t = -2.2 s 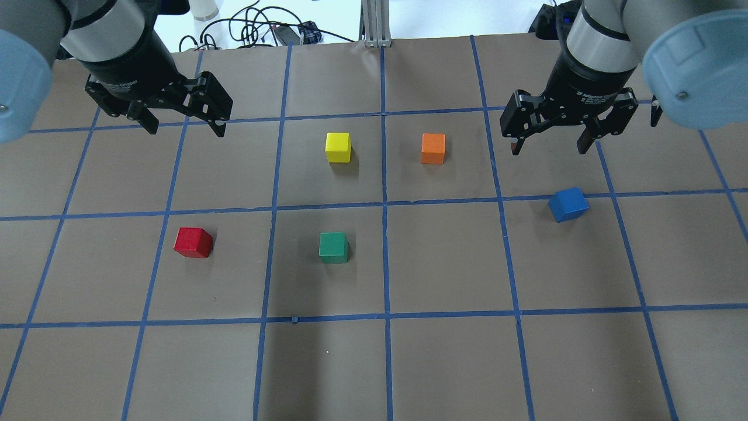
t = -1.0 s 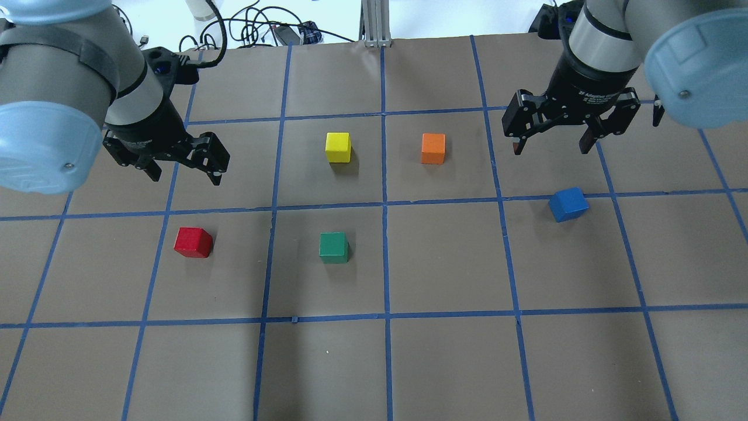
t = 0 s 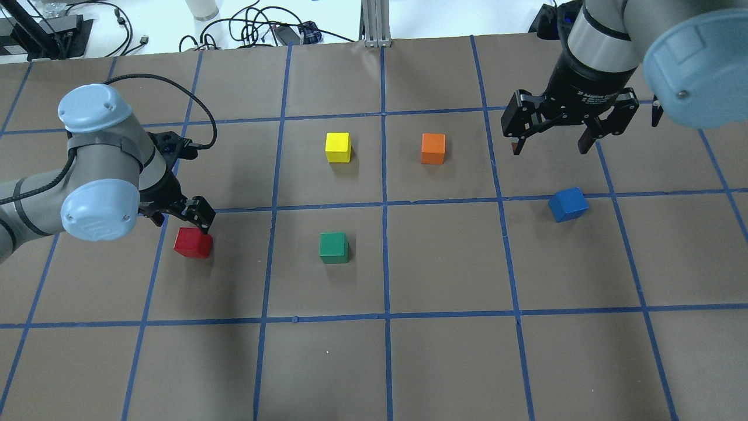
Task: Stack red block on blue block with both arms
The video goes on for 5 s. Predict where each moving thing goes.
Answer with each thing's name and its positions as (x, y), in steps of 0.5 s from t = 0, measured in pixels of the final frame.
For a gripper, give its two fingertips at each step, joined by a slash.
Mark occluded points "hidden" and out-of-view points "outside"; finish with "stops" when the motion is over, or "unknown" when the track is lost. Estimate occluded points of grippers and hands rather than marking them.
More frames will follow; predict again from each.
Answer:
red block: (193, 242) (193, 242) (193, 240) (196, 220) (246, 186) (308, 166) (347, 171) (365, 182) (375, 187) (384, 192) (385, 192)
robot's left gripper: (164, 223)/(206, 229) (172, 234)/(211, 240) (180, 239)/(212, 243) (189, 221)/(212, 224) (234, 183)/(258, 184) (299, 165)/(323, 163) (335, 170)/(359, 167) (353, 182)/(376, 180) (371, 190)/(394, 190) (318, 156)/(360, 154) (219, 140)/(266, 141)
robot's right gripper: (517, 150)/(578, 150) (517, 150)/(578, 150) (517, 151)/(577, 151) (516, 154)/(577, 154) (516, 158)/(576, 158) (515, 160)/(575, 160) (515, 160)/(575, 160) (515, 161)/(575, 161) (515, 161)/(575, 161) (515, 161)/(574, 161) (509, 167)/(567, 167)

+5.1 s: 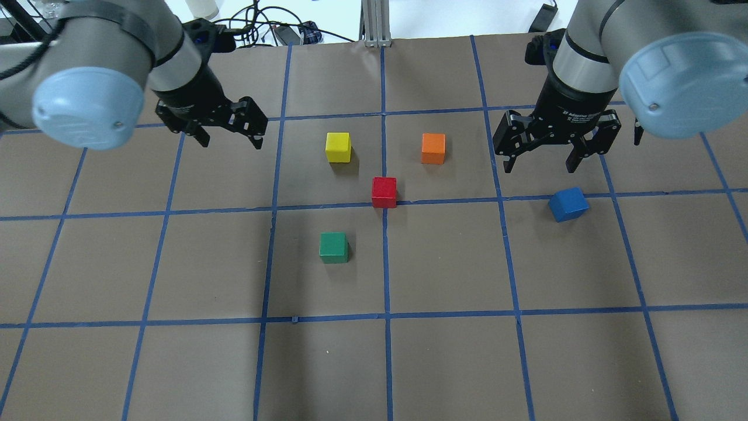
red block: (385, 192) (385, 192) (385, 192) (385, 192) (385, 192) (385, 192) (384, 192) (383, 192) (382, 193) (402, 185) (431, 177)
robot's left gripper: (210, 142)/(258, 144) (150, 148)/(210, 150) (155, 145)/(215, 144) (145, 146)/(206, 147) (146, 149)/(208, 149) (149, 151)/(210, 151) stops
robot's right gripper: (508, 168)/(566, 169) (479, 175)/(532, 176) (419, 173)/(467, 171) (384, 182)/(430, 182) (368, 190)/(411, 194) (367, 198)/(408, 202) (364, 196)/(405, 201) (364, 198)/(404, 203) (368, 197)/(398, 200) (375, 191)/(399, 195) (417, 181)/(444, 184)

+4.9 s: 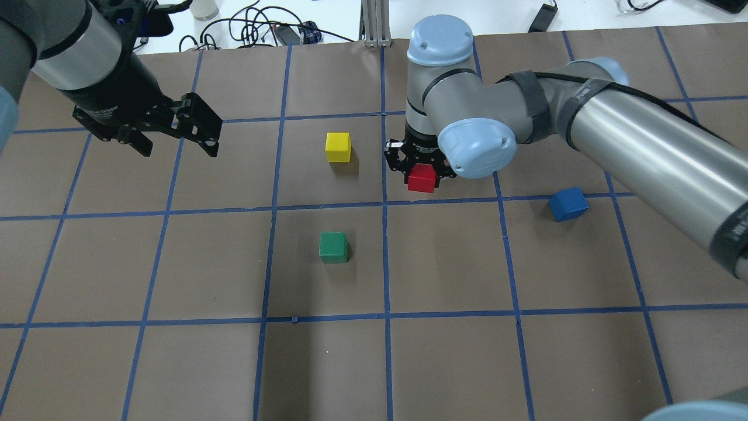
red block: (422, 177) (477, 177) (525, 181) (572, 182) (593, 187) (590, 189) (584, 191) (579, 193) stops
robot's right gripper: (409, 181)/(435, 185) (465, 183)/(494, 184) (507, 189)/(537, 187) (555, 190)/(582, 186) (579, 194)/(605, 189) (570, 192)/(595, 187) (567, 194)/(592, 189) (566, 200)/(590, 196) stops

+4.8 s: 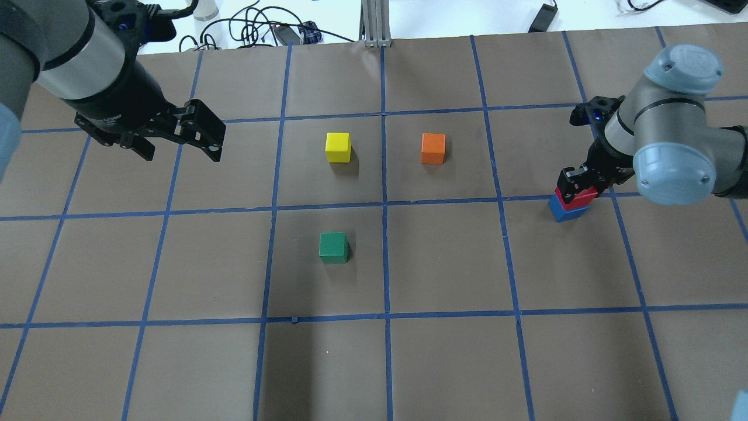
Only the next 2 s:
robot's right gripper: (566, 199)/(591, 194) (561, 197)/(603, 189) (580, 175)/(626, 167) (564, 147)/(616, 139) (531, 144)/(587, 139)

